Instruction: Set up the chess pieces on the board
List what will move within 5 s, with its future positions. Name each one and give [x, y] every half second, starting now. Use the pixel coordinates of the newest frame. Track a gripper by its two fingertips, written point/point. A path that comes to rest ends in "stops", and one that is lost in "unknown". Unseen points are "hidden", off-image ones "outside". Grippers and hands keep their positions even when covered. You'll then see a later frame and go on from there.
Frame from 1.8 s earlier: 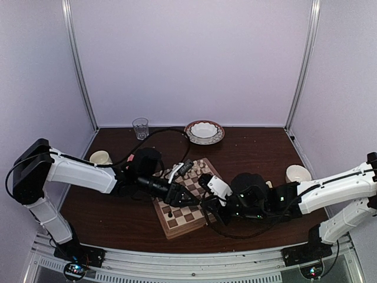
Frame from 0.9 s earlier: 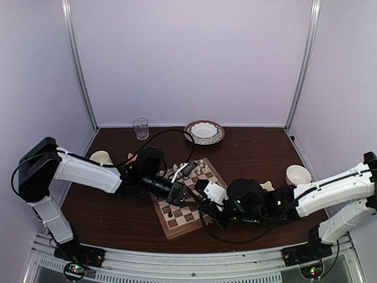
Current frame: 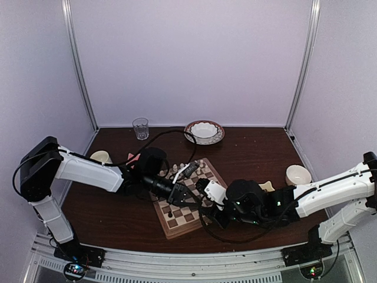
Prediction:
dark chess pawn: [198, 206] [184, 202] [176, 212] [177, 211] hidden hidden [178, 211] stops
robot's left gripper: [200, 204]/[201, 205] [182, 198]/[183, 200] [175, 208]/[177, 210] [177, 208]/[178, 210] [178, 209]/[179, 211] [177, 205]/[183, 214] [166, 192]/[177, 207] [155, 182]/[168, 197] stops
robot's right gripper: [199, 210]/[207, 199] [206, 202]/[226, 182] [223, 181]/[248, 169] [223, 181]/[248, 169] [224, 181]/[249, 169] [223, 183]/[247, 171] [224, 184]/[247, 173] [240, 180]/[253, 176] [262, 182]/[272, 181] [253, 194]/[259, 194] [249, 193]/[254, 194]

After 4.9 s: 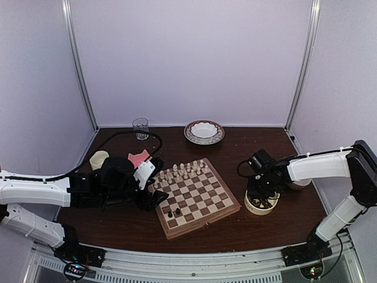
dark chess pawn: hidden [257, 190] [241, 188] [206, 189] [194, 201] [188, 206] hidden hidden [188, 208] [189, 206] [191, 202]
robot's left gripper: [154, 182]/[168, 195] [154, 182]/[168, 195] [155, 181]/[169, 194] [160, 184]/[171, 195] [170, 195]/[178, 204] [179, 201]/[184, 208] [183, 205]/[187, 210] [187, 209]/[188, 211] [187, 207]/[188, 208] [185, 207]/[186, 208] [190, 195]/[192, 197]
robot's right gripper: [249, 193]/[255, 194] [256, 185]/[259, 185] [244, 186]/[247, 185] [203, 188]/[206, 185] [194, 202]/[196, 198] [188, 213]/[189, 209] [186, 218]/[187, 213] [186, 215]/[187, 211] [187, 216]/[189, 207] [199, 198]/[209, 183] [231, 167]/[252, 161]

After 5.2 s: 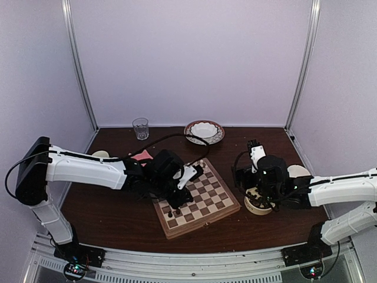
dark chess pawn: [191, 201] [187, 208] hidden hidden [185, 208] stops
robot's left gripper: [190, 198]/[191, 200] [188, 207]/[190, 209] [185, 207]/[187, 209] [183, 205]/[188, 212] [181, 196]/[190, 209] [165, 188]/[177, 200] stops
robot's right gripper: [232, 168]/[256, 162] [235, 167]/[259, 162] [236, 166]/[259, 162] [235, 166]/[259, 162] [235, 166]/[258, 162] [239, 167]/[256, 165] [254, 181]/[263, 180] [259, 185]/[268, 188] [267, 188]/[277, 196] [266, 187]/[274, 196] [266, 187]/[272, 193]

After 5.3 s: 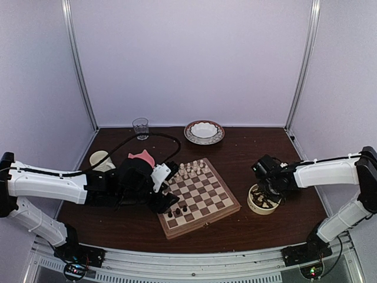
tall dark chess piece: [262, 195] [260, 183] [243, 170] [229, 163] [221, 160] [215, 159] [213, 158] stops
robot's right gripper: [268, 185]/[271, 188] [271, 176]/[273, 177] [266, 172]/[267, 172] [247, 158]/[262, 158] [224, 155]/[240, 157] [214, 153]/[228, 153] [214, 154]/[225, 154] [212, 152]/[223, 152] [210, 147]/[223, 147] [211, 151]/[221, 149] [209, 146]/[217, 143]

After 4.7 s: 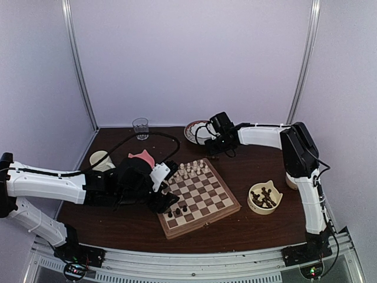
tall dark chess piece: [212, 157] [212, 157] [212, 157] [212, 157] [218, 153] [218, 156] [193, 179] [184, 184] [181, 190] [180, 195] [181, 196]
robot's left gripper: [167, 186]/[178, 199] [167, 187]/[178, 199] [167, 188]/[178, 200] [167, 188]/[178, 200] [167, 188]/[178, 200] [168, 188]/[180, 201] [161, 182]/[175, 193] [170, 187]/[177, 195] [177, 193]/[181, 199] stops
robot's right gripper: [208, 150]/[218, 147] [210, 151]/[217, 148] [211, 156]/[215, 153] [212, 158]/[214, 156] [217, 152]/[219, 151] [219, 157]/[221, 156] [196, 184]/[198, 182] [186, 190]/[188, 188] [183, 197]/[184, 194] [182, 201]/[183, 198] [181, 203]/[183, 196]

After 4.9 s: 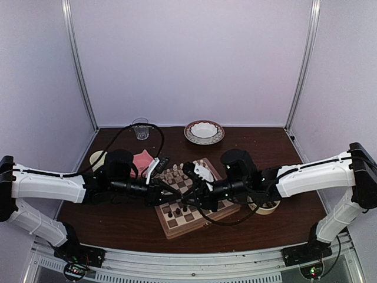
tall dark chess piece: [180, 196] [182, 195] [181, 192] [180, 190] [168, 184] [157, 177] [150, 174] [150, 174] [150, 174] [151, 176] [156, 182]
robot's left gripper: [179, 194]/[180, 196] [177, 192]/[179, 193] [175, 188]/[176, 190] [174, 187]/[175, 188] [170, 184]/[171, 185] [151, 174]/[153, 175] [145, 172]/[148, 173] [146, 172]/[148, 173] [146, 172]/[148, 174] [147, 174]/[149, 176] [152, 180]/[154, 182]
robot's right gripper: [182, 202]/[183, 198] [182, 203]/[185, 192] [184, 197]/[187, 188] [184, 196]/[186, 191] [186, 194]/[187, 193] [193, 188]/[194, 187] [220, 200]/[221, 198] [221, 201]/[222, 200] [216, 204]/[221, 195] [216, 197]/[223, 188] [213, 200]/[219, 193]

